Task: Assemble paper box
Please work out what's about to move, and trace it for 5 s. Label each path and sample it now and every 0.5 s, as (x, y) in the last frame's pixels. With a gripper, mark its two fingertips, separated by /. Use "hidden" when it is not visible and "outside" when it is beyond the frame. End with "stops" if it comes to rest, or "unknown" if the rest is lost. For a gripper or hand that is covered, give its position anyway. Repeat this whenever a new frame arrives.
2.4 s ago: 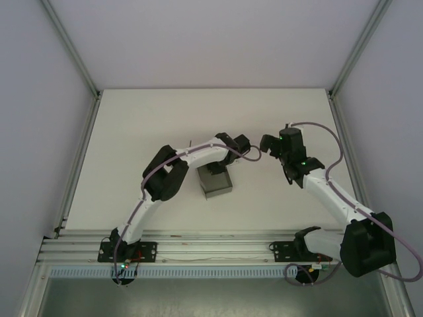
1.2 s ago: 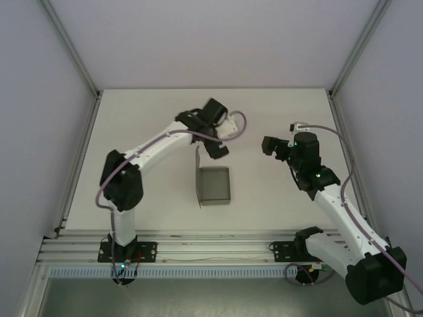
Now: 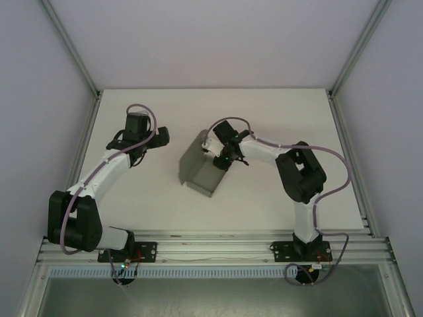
grey paper box: (203, 164) (217, 150) (218, 150) (218, 150) (218, 150) (217, 145) (216, 141) (216, 137) (214, 136) (213, 141) (213, 144)
left gripper: (167, 139)/(166, 136) (163, 137)/(163, 134) (179, 137)/(179, 134) (197, 140)/(198, 137) (196, 141)/(198, 139) (197, 139)/(198, 136) (201, 138)/(202, 135) (206, 136)/(206, 133) (209, 135)/(209, 133) (205, 133)/(205, 130) (201, 129)/(200, 126)
right gripper: (219, 166)/(217, 164) (229, 166)/(226, 164) (227, 158)/(225, 155) (233, 138)/(232, 136) (238, 141)/(237, 139) (237, 139)/(236, 137) (232, 138)/(231, 135) (226, 137)/(226, 134) (221, 138)/(221, 135) (221, 145)/(221, 141) (221, 149)/(221, 145)

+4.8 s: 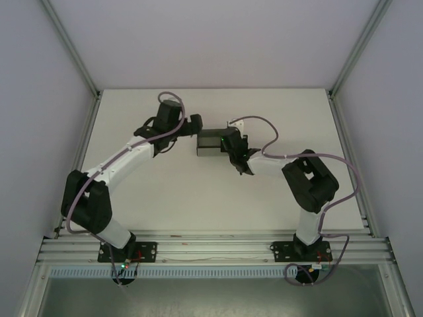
left gripper: (201, 127)/(200, 124) (201, 132)/(201, 129) (202, 140)/(201, 137) (199, 143)/(199, 140) (197, 143)/(196, 140) (196, 143)/(195, 141) (200, 130)/(199, 127) (207, 153)/(200, 128) (208, 155)/(202, 131) (207, 150)/(204, 133) (207, 151)/(205, 136)
right gripper: (221, 147)/(221, 143) (221, 152)/(221, 149) (222, 158)/(222, 155) (226, 146)/(227, 143) (228, 140)/(225, 135) (225, 146)/(218, 138) (231, 145)/(221, 136) (235, 142)/(225, 128) (233, 143)/(225, 126) (229, 143)/(223, 125) (244, 143)/(233, 120)

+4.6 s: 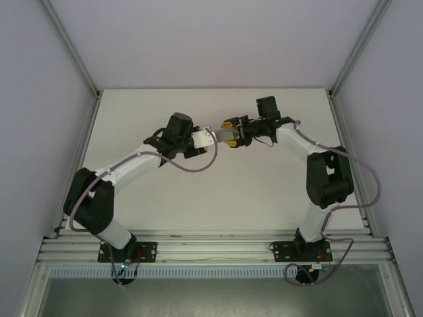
grey paper box: (219, 137) (220, 141) (215, 158) (216, 157) (216, 157) (215, 156) (215, 156) (214, 157) stops
left gripper: (207, 148)/(204, 134) (208, 151)/(205, 137) (202, 166)/(202, 149) (203, 165)/(203, 149) (204, 164)/(204, 149) (204, 164)/(203, 148) (204, 164)/(203, 148) (205, 165)/(204, 152) (201, 159)/(201, 152) (195, 152)/(197, 149) (193, 152)/(195, 150)
right gripper: (227, 143)/(223, 125) (249, 143)/(236, 118) (254, 131)/(255, 127) (239, 145)/(238, 142) (235, 150)/(233, 147) (233, 151)/(232, 148) (232, 153)/(232, 150) (230, 156)/(230, 153) (227, 156)/(227, 153) stops

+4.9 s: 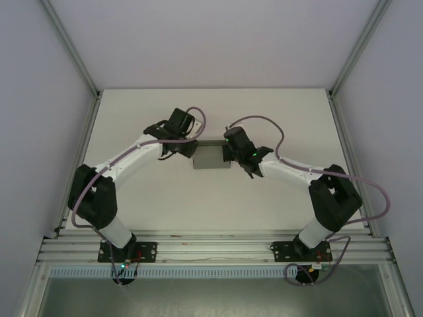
grey paper box: (211, 155) (211, 155) (211, 156) (211, 158) (212, 161) (214, 165) (217, 169) stops
left gripper: (193, 153)/(195, 150) (193, 152)/(195, 149) (193, 150)/(194, 148) (192, 150)/(192, 147) (194, 155)/(194, 152) (198, 164)/(199, 161) (203, 172)/(204, 169) (204, 175)/(204, 172) (204, 176)/(205, 173) (211, 180)/(212, 177) (208, 166)/(208, 162)
right gripper: (224, 155)/(224, 152) (223, 156)/(223, 153) (222, 159)/(221, 156) (221, 161)/(220, 158) (222, 164)/(222, 161) (224, 167)/(224, 164) (225, 171)/(225, 168) (226, 162)/(226, 159) (229, 163)/(230, 159) stops

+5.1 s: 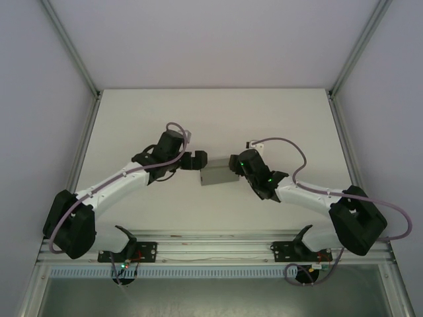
grey paper box: (219, 171) (220, 170) (221, 170) (221, 170) (221, 170) (221, 168) (222, 152) (223, 149) stops
left gripper: (206, 162)/(206, 158) (203, 168)/(203, 165) (206, 168)/(205, 165) (211, 153)/(211, 150) (165, 136)/(163, 133) (159, 143)/(158, 140) (158, 143)/(156, 139) (157, 143)/(156, 140) (155, 142)/(152, 139) (152, 142)/(144, 139) (150, 144)/(133, 144)
right gripper: (230, 164)/(231, 161) (233, 166)/(233, 162) (232, 165)/(233, 161) (223, 157)/(224, 153) (220, 178)/(218, 175) (227, 176)/(223, 176) (224, 167)/(221, 167) (226, 169)/(223, 168) (237, 166)/(235, 163) (254, 151)/(256, 147) (266, 148)/(281, 150)

